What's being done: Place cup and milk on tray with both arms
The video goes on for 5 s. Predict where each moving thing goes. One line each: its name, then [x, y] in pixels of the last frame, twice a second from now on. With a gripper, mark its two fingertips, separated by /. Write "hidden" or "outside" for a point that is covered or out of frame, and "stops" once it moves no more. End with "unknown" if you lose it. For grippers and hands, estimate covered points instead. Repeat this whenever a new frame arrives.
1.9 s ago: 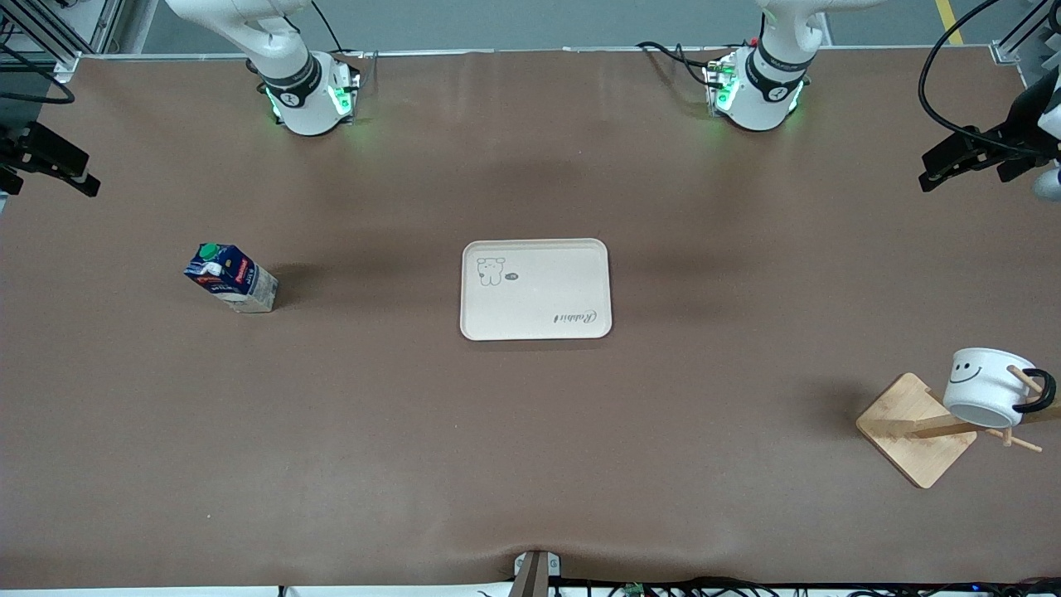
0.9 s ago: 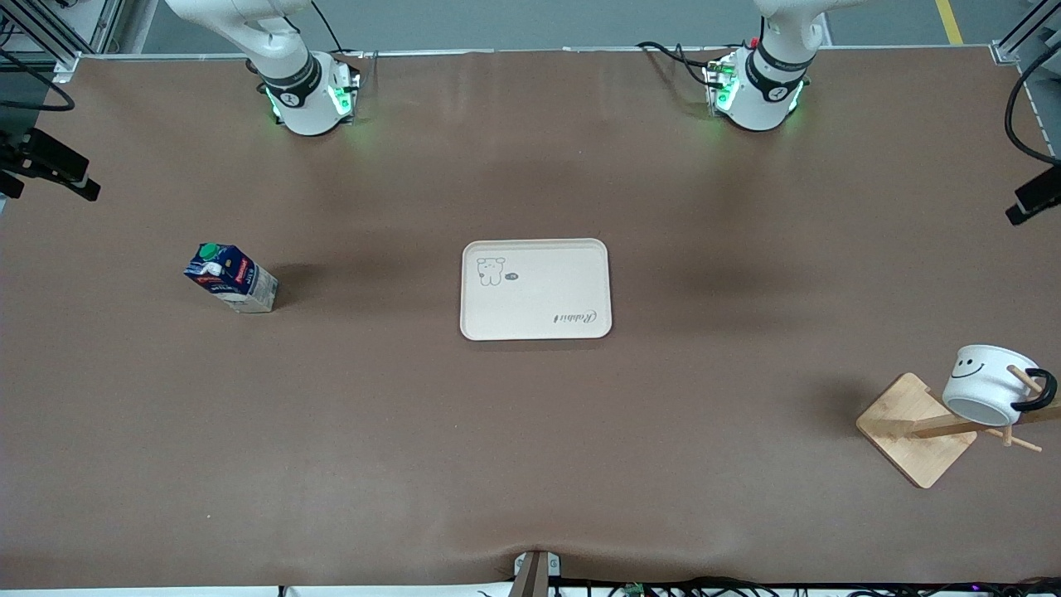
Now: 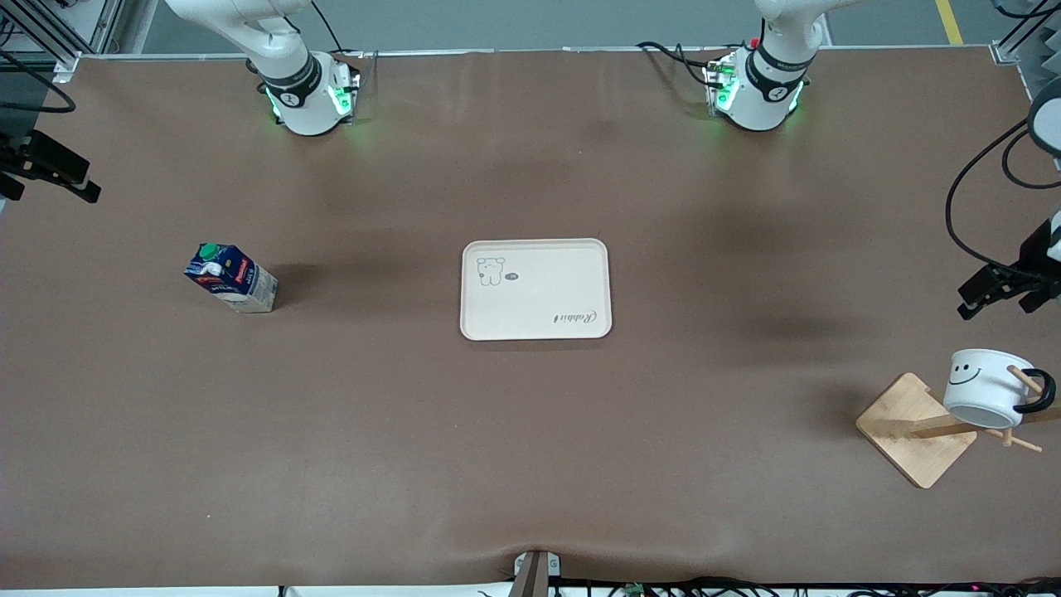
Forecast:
white smiley mug: [993, 388] [993, 386] [993, 388] [994, 392] [992, 393] [981, 388] [957, 366] [915, 347] [819, 324] [706, 306] [633, 291]
robot's left gripper: [969, 313]/[1026, 305] [955, 348]/[999, 344] [956, 360]/[992, 355] [961, 371]/[981, 368] [957, 379]/[962, 378] [948, 378]/[952, 378] [922, 348]/[927, 348] [883, 327]/[888, 327] [792, 303]/[797, 303] [680, 287]/[685, 286] [614, 276]/[618, 274]
robot's right gripper: [23, 194]/[94, 196] [21, 199]/[91, 202] [20, 200]/[89, 204] [23, 200]/[92, 203] [23, 200]/[93, 203] [23, 200]/[93, 204] [24, 200]/[93, 204] [22, 201]/[92, 204] [22, 201]/[92, 205] [26, 207]/[95, 212] [31, 213]/[99, 218]

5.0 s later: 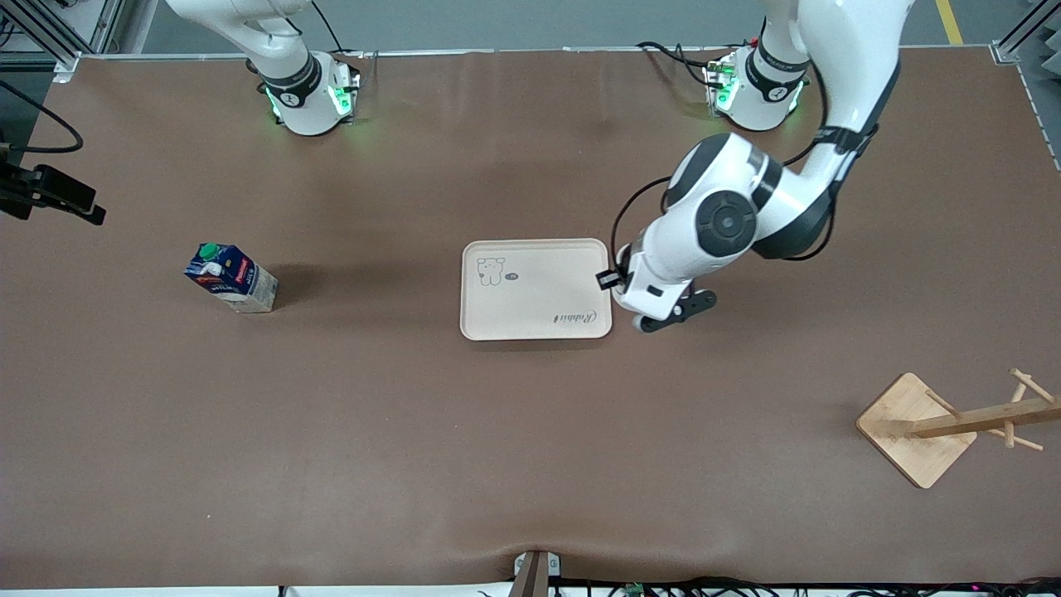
white smiley mug: [635, 292] [598, 280] [584, 272] stops
blue and white milk carton: [234, 279] [234, 279] [234, 279] [234, 279] [234, 279] [234, 279] [234, 279] [206, 245] [297, 237] [456, 261] [490, 274]
robot's left gripper: [616, 276]/[621, 275] [578, 270]/[582, 268] [555, 264]/[559, 262] [556, 268]/[560, 266] [550, 279]/[577, 266] [543, 292]/[582, 271] [614, 310]/[655, 281] [709, 332]/[753, 297] [819, 324]/[871, 292] [896, 291]/[958, 266] [940, 234]/[1013, 220]
robot's right gripper: [31, 213]/[99, 218] [45, 232]/[110, 239] [53, 234]/[116, 241] [71, 230]/[131, 238] [130, 235]/[179, 242] [178, 251]/[221, 258] [199, 264]/[239, 269] [183, 236]/[218, 238] [256, 217]/[296, 220] [442, 238]/[479, 245] [475, 272]/[508, 280]

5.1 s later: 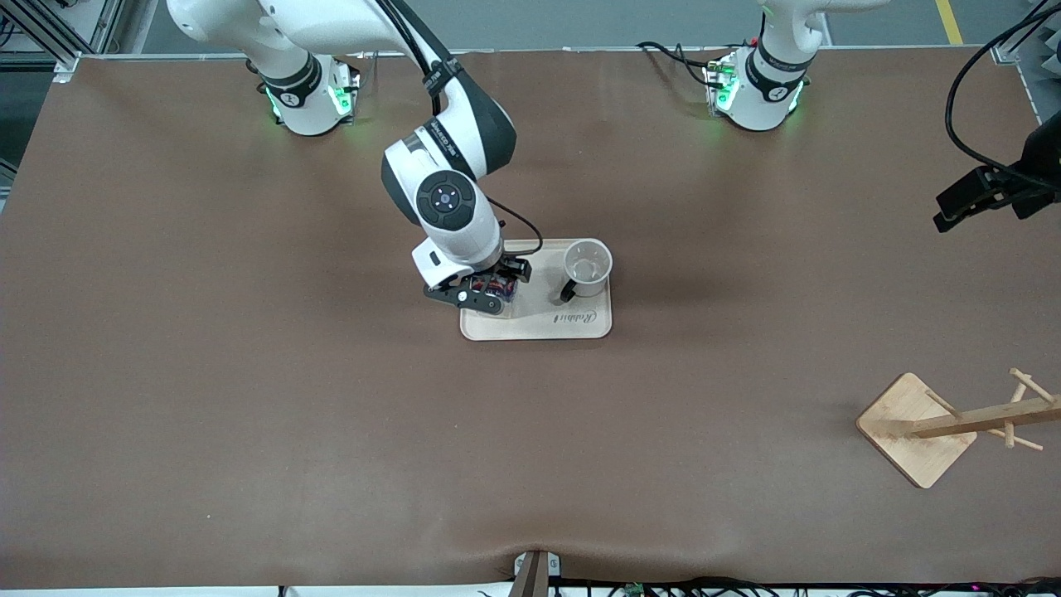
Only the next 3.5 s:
robot's left gripper: [942, 224]/[1014, 212] [919, 189]/[988, 179] [899, 186]/[969, 179] [897, 187]/[968, 179] [897, 192]/[968, 184] stops
robot's right gripper: [477, 270]/[511, 278] [475, 265]/[518, 274] [450, 259]/[500, 271] [267, 223]/[324, 250] [91, 210]/[154, 226] outside/[59, 213] [50, 212]/[115, 211] [48, 209]/[112, 210]

